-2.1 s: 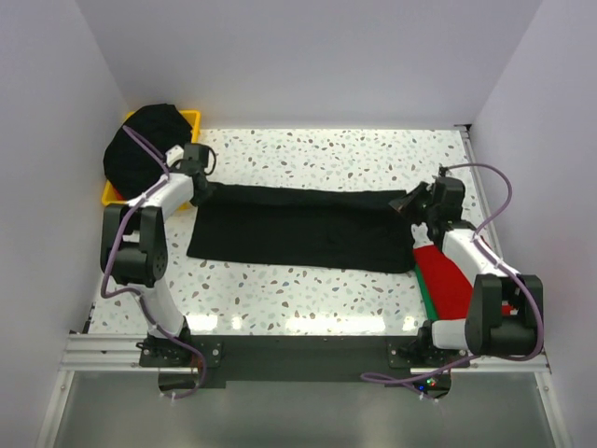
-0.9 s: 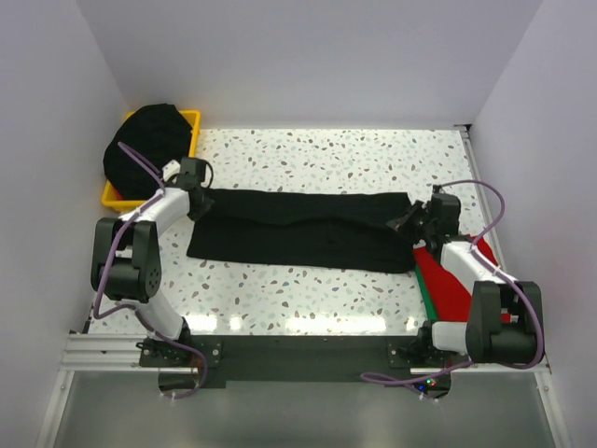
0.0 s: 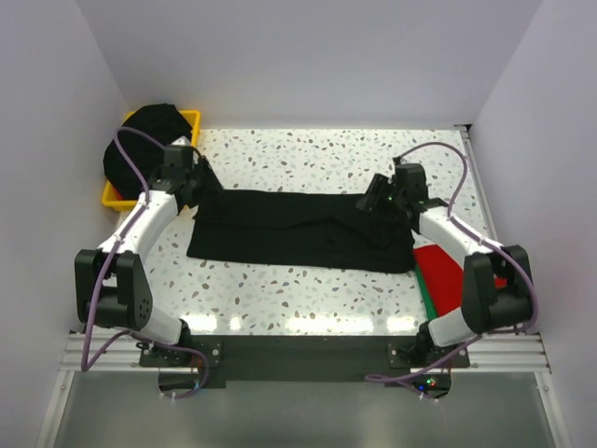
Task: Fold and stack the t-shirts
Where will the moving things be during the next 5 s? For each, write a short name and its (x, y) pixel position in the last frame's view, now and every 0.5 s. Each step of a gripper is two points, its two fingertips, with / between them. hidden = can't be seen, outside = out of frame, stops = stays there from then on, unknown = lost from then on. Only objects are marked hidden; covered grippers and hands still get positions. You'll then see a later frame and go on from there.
robot's left gripper: (206, 198)/(222, 188) (209, 197)/(227, 189) (210, 197)/(227, 189) (211, 197)/(228, 189) (211, 197)/(229, 190) (213, 200)/(230, 192) stops
robot's right gripper: (359, 205)/(373, 210) (338, 197)/(355, 201) (338, 203)/(348, 204) (341, 207)/(341, 207) (331, 213)/(331, 213) (324, 229)/(339, 229) (345, 207)/(362, 209) (341, 223)/(353, 223) (338, 235)/(349, 234) (337, 240)/(349, 239) (344, 215)/(352, 215)

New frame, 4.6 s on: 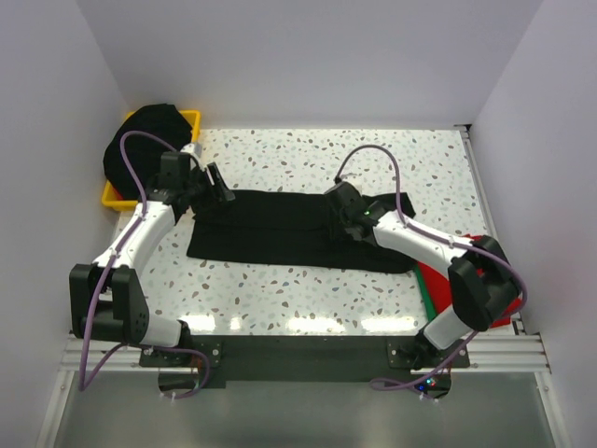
robot's left gripper: (216, 203)/(233, 195) (216, 203)/(233, 195) (217, 203)/(234, 195) (217, 203)/(234, 195) (218, 203)/(235, 195) (218, 203)/(235, 196) (221, 206)/(238, 199) (234, 230)/(248, 223) (243, 245)/(252, 242) (239, 253)/(247, 250) (266, 268)/(273, 267)
robot's right gripper: (338, 231)/(349, 230) (346, 219)/(353, 218) (349, 233)/(356, 232) (344, 248)/(350, 248) (354, 217)/(363, 217) (360, 234)/(368, 234) (354, 253)/(361, 254) (355, 251)/(366, 251) (362, 234)/(374, 236) (359, 218)/(370, 221) (344, 182)/(355, 183)

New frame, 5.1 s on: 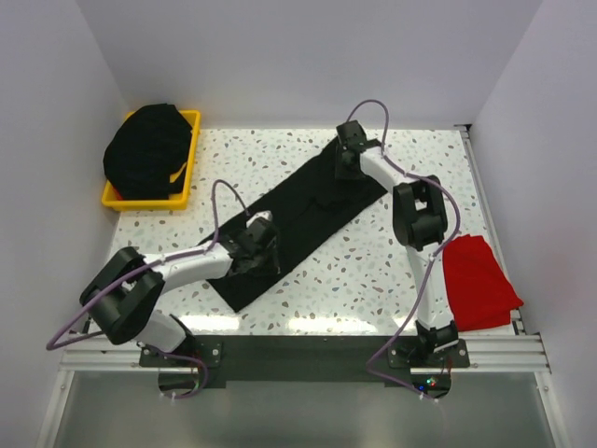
black t-shirt: (296, 223) (294, 219) (295, 218) (297, 219) (309, 213) (319, 211) stops
robot's left gripper: (272, 270)/(279, 269) (288, 252)/(298, 251) (265, 259)/(271, 259) (275, 271)/(279, 272) (314, 269)/(317, 269) (327, 266)/(333, 266) (280, 248)/(286, 247) (276, 264)/(280, 263) (276, 266)/(281, 265) (274, 273)/(278, 272) (267, 283)/(271, 282)
robot's right gripper: (342, 178)/(353, 178) (336, 168)/(353, 167) (338, 176)/(346, 176) (339, 190)/(345, 191) (341, 168)/(347, 168) (339, 164)/(351, 164) (343, 165)/(356, 166) (303, 231)/(314, 231) (278, 220)/(288, 220) (276, 221)/(285, 221) (274, 221)/(282, 222)

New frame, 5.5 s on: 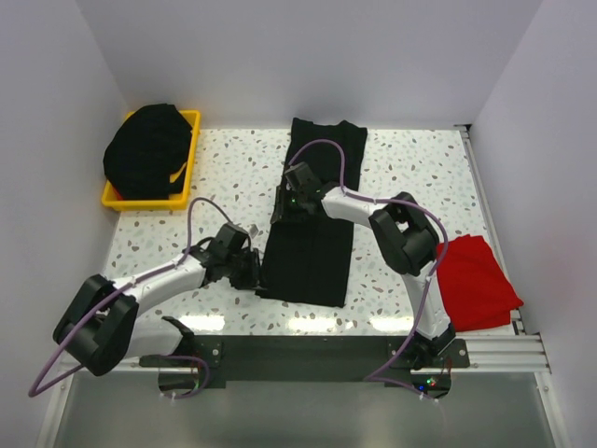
black t-shirt: (314, 213) (314, 213) (314, 215) (320, 217) (320, 217) (320, 217) (320, 217) (320, 217) (320, 218) (319, 224) (320, 210)
robot's left gripper: (263, 288)/(267, 287) (269, 284)/(273, 283) (269, 292)/(273, 291) (284, 299)/(288, 298) (277, 290)/(288, 290) (263, 298)/(276, 297) (267, 305)/(278, 303) (271, 304)/(281, 302) (275, 305)/(276, 305) (272, 311)/(272, 311) (283, 285)/(283, 285)
robot's right gripper: (272, 222)/(281, 222) (272, 220)/(280, 221) (272, 220)/(281, 221) (304, 200)/(316, 203) (349, 256)/(361, 259) (356, 297)/(366, 301) (353, 304)/(362, 309) (351, 304)/(357, 307) (354, 306)/(354, 306) (350, 313)/(350, 313) (345, 284)/(345, 284)

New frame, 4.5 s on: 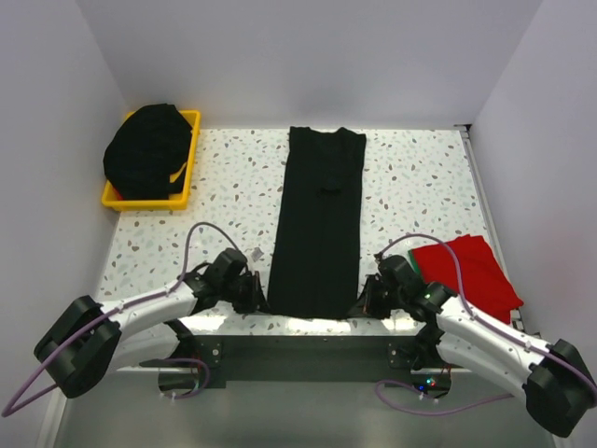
black t-shirt: (319, 225) (320, 209) (322, 197) (322, 190) (322, 187) stops
robot's left gripper: (271, 311)/(271, 311) (284, 281)/(284, 281) (298, 227)/(298, 227) (293, 196)/(293, 196) (292, 188)/(292, 188) (282, 185)/(292, 179) (298, 186)/(298, 186) (306, 187)/(306, 187) (296, 185)/(296, 184) stops
robot's right gripper: (350, 313)/(350, 313) (344, 280)/(344, 280) (345, 222)/(345, 222) (353, 200)/(353, 200) (356, 193)/(356, 193) (354, 186)/(365, 194) (336, 187)/(345, 190) (324, 189)/(332, 192) (327, 183)/(334, 185) (330, 181)/(337, 184) (332, 180)/(339, 183)

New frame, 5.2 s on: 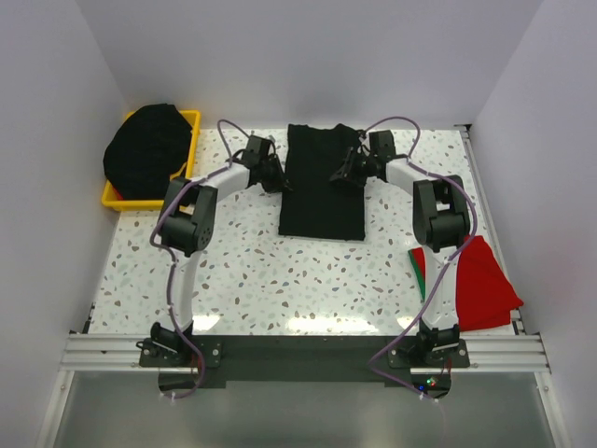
black t-shirt: (323, 183) (321, 187) (315, 196) (306, 211) (301, 217) stops
robot's left gripper: (291, 188)/(291, 188) (285, 199)/(285, 199) (278, 211)/(278, 211) (271, 224)/(271, 224) (273, 219)/(273, 219) (273, 219)/(273, 219) (273, 219)/(273, 219) (273, 219)/(273, 219) (258, 208)/(263, 205) (247, 258)/(256, 254) (247, 274)/(256, 270)
robot's right gripper: (331, 180)/(338, 184) (329, 184)/(335, 187) (323, 194)/(329, 197) (312, 214)/(318, 216) (310, 216)/(316, 218) (310, 216)/(317, 219) (321, 219)/(327, 222) (331, 218)/(337, 222) (342, 217)/(348, 221) (340, 260)/(349, 264) (338, 282)/(347, 287)

